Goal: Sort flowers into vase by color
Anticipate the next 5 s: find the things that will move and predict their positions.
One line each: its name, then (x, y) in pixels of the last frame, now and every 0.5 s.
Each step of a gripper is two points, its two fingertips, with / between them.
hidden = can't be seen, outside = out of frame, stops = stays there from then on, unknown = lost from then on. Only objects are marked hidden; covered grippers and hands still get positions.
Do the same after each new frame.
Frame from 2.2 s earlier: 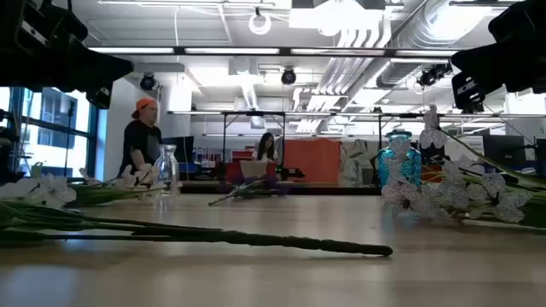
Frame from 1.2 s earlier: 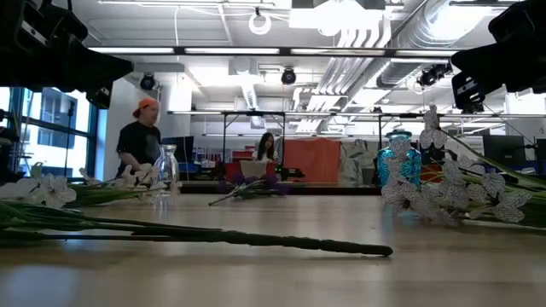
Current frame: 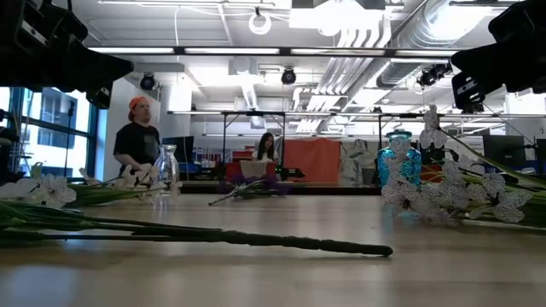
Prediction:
purple flower bunch: (461, 189) (461, 189) (461, 189) (461, 189) (461, 189) (461, 189) (461, 189) (461, 189) (444, 160) (397, 64) (386, 25)
robot's right gripper: (454, 61)/(454, 61) (454, 61)/(454, 61) (448, 1)/(448, 1) (426, 15)/(426, 15) (355, 11)/(355, 11) (458, 152)/(467, 156) (460, 187)/(482, 189) (454, 205)/(476, 204) (465, 185)/(466, 185) (408, 62)/(408, 62) (390, 61)/(390, 61)

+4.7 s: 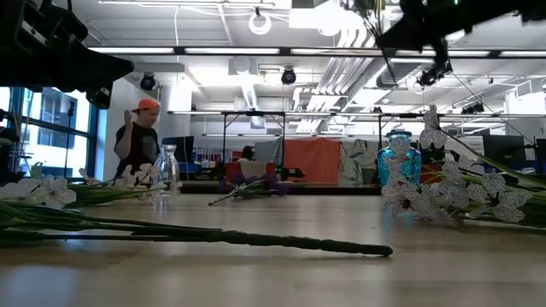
purple flower bunch: (372, 14) (396, 32) (387, 53) (377, 83) (377, 93) (380, 92) stops
robot's left gripper: (134, 69)/(134, 69) (134, 69)/(134, 69) (134, 70)/(134, 70) (134, 70)/(134, 70) (134, 69)/(134, 69) (134, 69)/(134, 69) (137, 71)/(137, 71) (127, 4)/(127, 4) (187, 51)/(189, 37) (233, 140)/(247, 132) (226, 182)/(244, 180)
robot's right gripper: (375, 45)/(375, 45) (390, 74)/(390, 74) (387, 88)/(387, 88) (381, 96)/(384, 98) (378, 107)/(389, 115) (387, 79)/(394, 89) (380, 44)/(384, 73) outside/(348, 15) outside outside outside

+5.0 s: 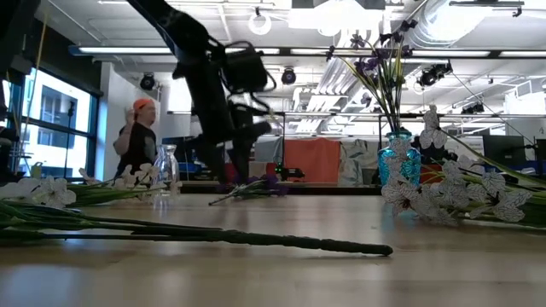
purple flower bunch: (251, 188) (253, 187) (265, 177) (284, 75) hidden hidden (384, 31) (387, 51) (390, 64) (394, 76) (393, 82)
robot's left gripper: (226, 182)/(244, 180) (229, 199)/(247, 199) (243, 194)/(246, 194) (285, 72)/(285, 72) outside outside (383, 37)/(384, 36) (387, 53)/(387, 52) (382, 68)/(383, 67) (394, 79)/(394, 79) (400, 76)/(406, 69)

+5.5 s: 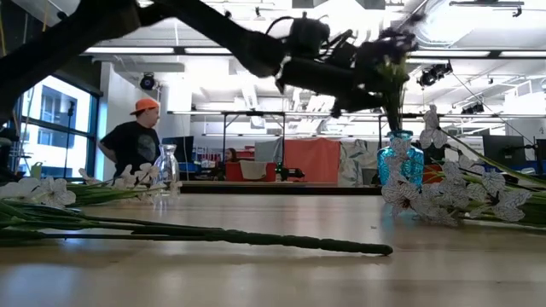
white flower bunch: (478, 191) (478, 191) (478, 191) (478, 191) (478, 191) (478, 191) (478, 191) (457, 187) (313, 51) (245, 5) (238, 2)
robot's left gripper: (387, 99)/(398, 87) (313, 109)/(320, 97) (284, 65)/(288, 42) (228, 57)/(231, 29) (221, 62)/(224, 33) (219, 57)/(221, 26) (221, 62)/(225, 33) (226, 35)/(228, 8) (173, 14)/outside (192, 1)/outside outside
robot's right gripper: outside outside outside outside outside outside outside outside (342, 58)/(342, 58) outside outside

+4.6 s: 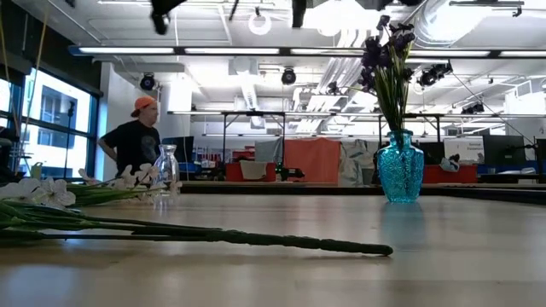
white flower bunch: (237, 2) (238, 2) (239, 2) (240, 2) (242, 2) (246, 3) (191, 4) (180, 36) (183, 73) (182, 93) (184, 109)
robot's left gripper: outside outside outside outside outside outside outside (186, 59)/(186, 59) (187, 91)/(187, 91) (178, 107)/(183, 104) (146, 120)/(155, 112)

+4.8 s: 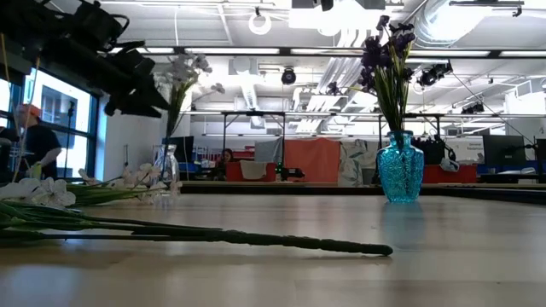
white flower bunch: (181, 104) (188, 115) stops
white flower bunch: (102, 191) (102, 191) (102, 191) (102, 191) (102, 191) (104, 191) (135, 119) (157, 37) (165, 10) (163, 34) (168, 52)
robot's left gripper: (161, 115)/(170, 109) (130, 122)/(138, 107) (68, 140)/(73, 120) outside outside outside (90, 140)/(90, 140) outside (179, 18)/(179, 18) (168, 63)/(168, 63) (167, 80)/(167, 80)
robot's right gripper: outside outside outside outside/(280, 22) (271, 7)/(281, 29) (271, 8)/(282, 30) (274, 14)/(284, 36) (273, 10)/(283, 35) (272, 7)/(283, 35) stops

